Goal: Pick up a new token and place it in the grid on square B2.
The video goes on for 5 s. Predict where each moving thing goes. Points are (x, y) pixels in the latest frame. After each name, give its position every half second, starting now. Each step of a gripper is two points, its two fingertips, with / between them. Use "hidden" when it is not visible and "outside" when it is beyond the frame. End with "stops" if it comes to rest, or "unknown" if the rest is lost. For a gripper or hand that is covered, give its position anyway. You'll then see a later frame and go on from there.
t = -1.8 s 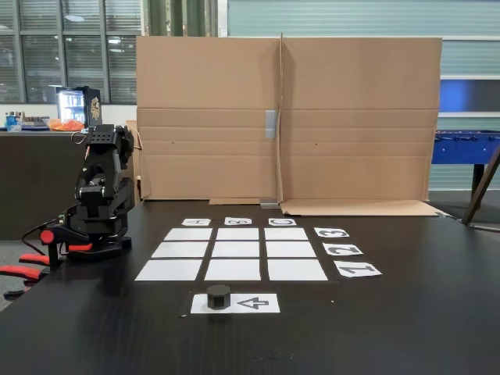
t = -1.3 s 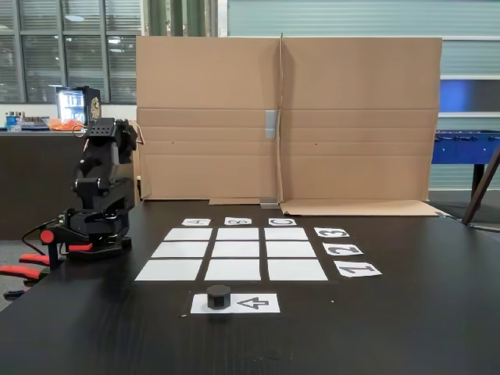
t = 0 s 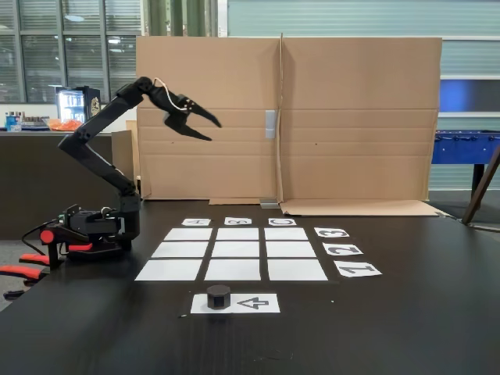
black robot gripper: (212, 140)/(221, 127) (222, 162)/(236, 150) (233, 184)/(250, 172) (226, 219)/(245, 211) (214, 251)/(234, 250) (204, 261)/(221, 266) (205, 269)/(221, 274) (206, 276)/(222, 282) (208, 286)/(223, 293) (209, 294)/(221, 302) (211, 296)/(223, 305)

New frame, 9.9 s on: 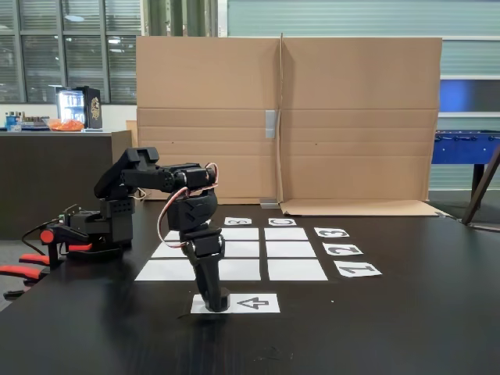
black cylindrical token: (218, 300) (217, 297) (219, 287) (240, 251) (264, 219) (253, 230) (243, 239) (237, 244) stops
black robot gripper: (209, 300)/(216, 312) (212, 299)/(222, 308) (216, 290)/(227, 297) (235, 255)/(248, 258) (255, 225)/(272, 224) (245, 236)/(262, 235) (235, 243)/(253, 245) (229, 247)/(249, 250) (228, 245)/(258, 246) (228, 221)/(263, 211) (201, 170)/(228, 147)

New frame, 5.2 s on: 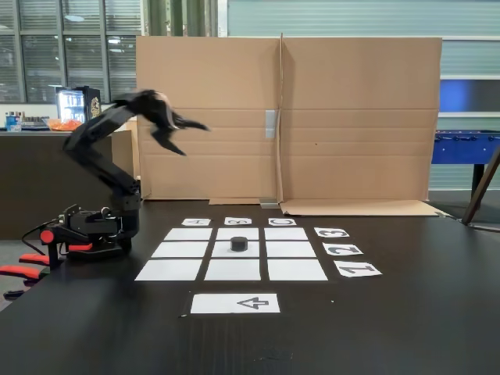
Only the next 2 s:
black robot gripper: (186, 155)/(209, 130) (125, 160)/(129, 141) (116, 171)/(118, 155) (117, 176)/(119, 160) (117, 180)/(120, 163)

